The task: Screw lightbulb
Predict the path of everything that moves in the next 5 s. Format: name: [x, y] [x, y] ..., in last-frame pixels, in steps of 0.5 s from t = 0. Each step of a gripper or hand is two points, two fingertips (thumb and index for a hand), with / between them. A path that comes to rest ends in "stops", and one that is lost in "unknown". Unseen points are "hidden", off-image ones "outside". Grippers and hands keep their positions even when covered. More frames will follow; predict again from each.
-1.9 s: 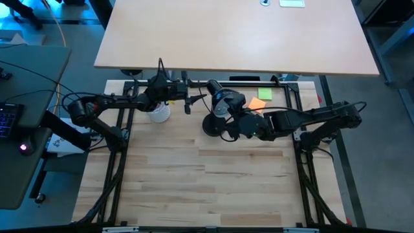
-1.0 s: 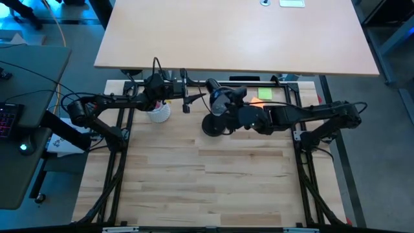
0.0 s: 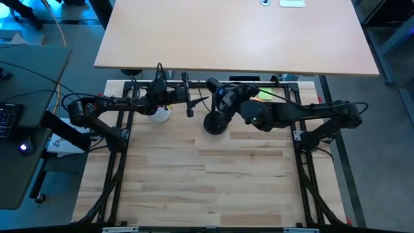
robot's left gripper: [208, 87]/[209, 96] [208, 87]/[209, 95] [202, 80]/[203, 87] [202, 75]/[203, 81] [212, 74]/[212, 79] [214, 76]/[214, 81] [215, 78]/[215, 83] [216, 80]/[216, 85] [215, 79]/[215, 84] [208, 72]/[208, 77] [208, 76]/[207, 80]
robot's right gripper: [220, 97]/[229, 88] [220, 103]/[229, 92] [229, 114]/[227, 104] [232, 104]/[228, 97] [234, 101]/[228, 94] [230, 98]/[225, 92] [227, 98]/[225, 89] [222, 93]/[231, 83] [221, 99]/[229, 88] [227, 105]/[227, 95] [234, 97]/[228, 90]

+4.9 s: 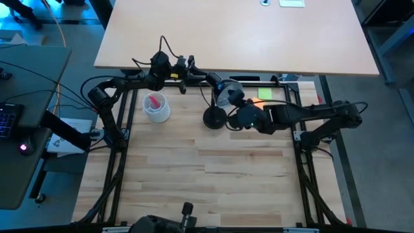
robot's left gripper: [207, 75]/[206, 79] [210, 78]/[208, 82] [211, 79]/[209, 83] [211, 81]/[209, 85] [211, 80]/[209, 85] [211, 80]/[209, 84] [211, 77]/[210, 81] [215, 80]/[214, 85] [217, 82]/[216, 87] [217, 83]/[216, 88] [214, 80]/[213, 85]
robot's right gripper: [234, 98]/[229, 91] [231, 93]/[227, 85] [227, 94]/[227, 83] [223, 92]/[231, 82] [218, 95]/[227, 84] [222, 107]/[227, 96] [232, 106]/[237, 96] [232, 103]/[240, 93] [228, 103]/[235, 92] [231, 108]/[238, 97] [237, 109]/[233, 101]

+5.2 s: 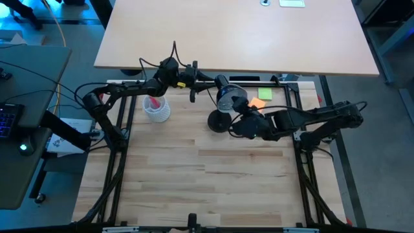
black desk lamp: [226, 104] [226, 102] [226, 100] [227, 99] [227, 97] [227, 97] [228, 96] [229, 92] stops
white lightbulb: [230, 97] [230, 95] [229, 93] [230, 92] [230, 91] [230, 91] [231, 89] [233, 85] stops
operator's hand: outside outside outside outside outside [181, 231]/[179, 223] outside outside outside outside [207, 221]/[208, 209]
robot's left gripper: [214, 80]/[214, 85] [215, 81]/[215, 86] [218, 85]/[218, 91] [219, 84]/[219, 90] [221, 88]/[220, 94] [212, 83]/[212, 89] [218, 69]/[217, 74] [221, 79]/[219, 83] [221, 85]/[218, 89] [210, 54]/[210, 57] [229, 56]/[229, 59]
robot's right gripper: [238, 104]/[232, 98] [235, 97]/[229, 91] [227, 97]/[228, 86] [229, 98]/[233, 86] [234, 95]/[239, 84] [233, 96]/[239, 85] [232, 97]/[237, 86] [235, 91]/[240, 80] stops

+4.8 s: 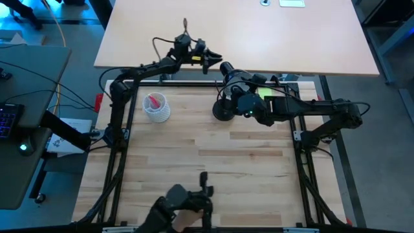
black desk lamp: [230, 91] [230, 91] [231, 93] [233, 96] [238, 102] [239, 104] stops
white lightbulb: [234, 83] [234, 84] [236, 86] [238, 87] hidden hidden [245, 97] stops
operator's hand: [202, 214]/[202, 202] [213, 228]/[215, 216] outside outside outside outside outside outside outside outside outside
robot's left gripper: [222, 57]/[222, 59] [234, 62]/[234, 65] [233, 71]/[233, 73] [233, 74]/[233, 75] [233, 81]/[233, 81] stops
robot's right gripper: [235, 88]/[241, 78] [235, 87]/[241, 77] [233, 85]/[239, 75] [235, 83]/[242, 73] [232, 89]/[239, 79] [233, 96]/[240, 85] [233, 110]/[240, 99] [235, 118]/[242, 107] [249, 116]/[258, 106] [249, 116]/[259, 106] [243, 107]/[254, 94]

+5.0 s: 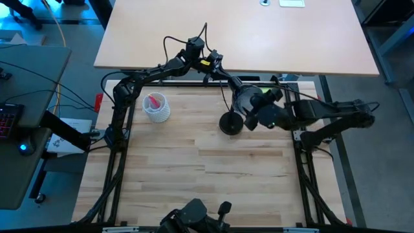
white lightbulb: [246, 97] [246, 97] [246, 97] [247, 130] [245, 161] [235, 173] [229, 163] [228, 153] stops
robot's left gripper: [231, 79]/[231, 79] [231, 79]/[231, 79] [230, 79]/[230, 79] [221, 78]/[221, 78] [214, 140]/[214, 140] [216, 154]/[216, 154] [214, 154]/[211, 163] [218, 148]/[216, 158] [219, 145]/[217, 156] [219, 147]/[217, 156] [220, 150]/[219, 156]
robot's right gripper: [243, 107]/[254, 94] [240, 109]/[250, 97] [242, 105]/[250, 96] [246, 128]/[252, 117] [246, 175]/[246, 160] [232, 184]/[230, 171] [230, 167]/[226, 156] [228, 160]/[225, 149] stops

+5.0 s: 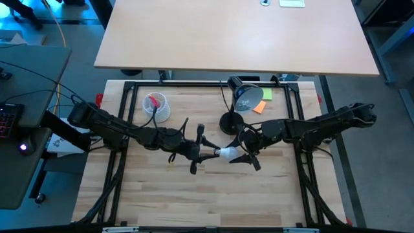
white lightbulb: [228, 153] [228, 153] [225, 150] [212, 144] [199, 131] [198, 134] [197, 138] [196, 141] [197, 141] [210, 135] [248, 110]
robot's left gripper: [220, 150]/[219, 156] [220, 151]/[219, 156] [217, 149]/[216, 154] [206, 140]/[206, 146] [190, 129]/[190, 134] [188, 130]/[187, 135] [190, 132]/[189, 138] [189, 136]/[187, 142] [189, 136]/[187, 142] [195, 130]/[192, 142] [193, 114]/[197, 123]
robot's right gripper: [229, 160]/[225, 149] [229, 160]/[224, 149] [228, 157]/[224, 143] [229, 144]/[229, 130] [226, 154]/[226, 138] [217, 152]/[220, 139] [203, 148]/[202, 138] [198, 145]/[197, 136] [198, 146]/[197, 137] [206, 141]/[207, 130] [250, 113]/[258, 101]

